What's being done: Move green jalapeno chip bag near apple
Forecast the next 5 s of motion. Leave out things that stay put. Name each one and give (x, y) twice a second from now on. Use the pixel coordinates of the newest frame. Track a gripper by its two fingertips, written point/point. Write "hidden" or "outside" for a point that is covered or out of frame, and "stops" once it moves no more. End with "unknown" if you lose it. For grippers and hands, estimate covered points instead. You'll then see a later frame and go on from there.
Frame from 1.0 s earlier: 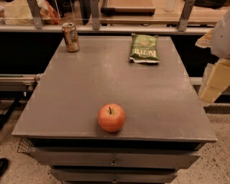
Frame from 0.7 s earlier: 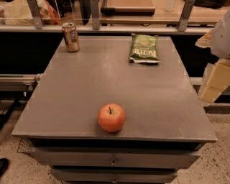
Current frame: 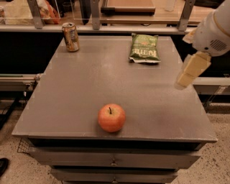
green jalapeno chip bag: (144, 49) (144, 49) (144, 49) (144, 49) (144, 49) (146, 47) (148, 45) (148, 45) (149, 54) (153, 66) (150, 77)
robot gripper: (179, 87)/(184, 39) (161, 70)/(176, 36) (150, 62)/(168, 36) (143, 58)/(161, 37) (135, 54)/(154, 38) (138, 54)/(148, 44) (144, 50)/(147, 46) (146, 45)/(148, 42) (150, 51)/(152, 47) (160, 63)/(160, 58) (160, 74)/(159, 69)

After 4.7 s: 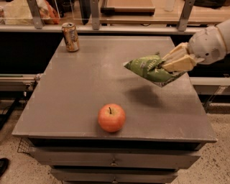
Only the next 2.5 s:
green jalapeno chip bag: (154, 70) (148, 80) (140, 90) (135, 99) (135, 104) (135, 107)
robot gripper: (162, 67)/(162, 62) (159, 78)/(158, 73) (153, 88)/(151, 83) (147, 97)/(145, 91) (154, 109)/(144, 83) (161, 118)/(144, 75)

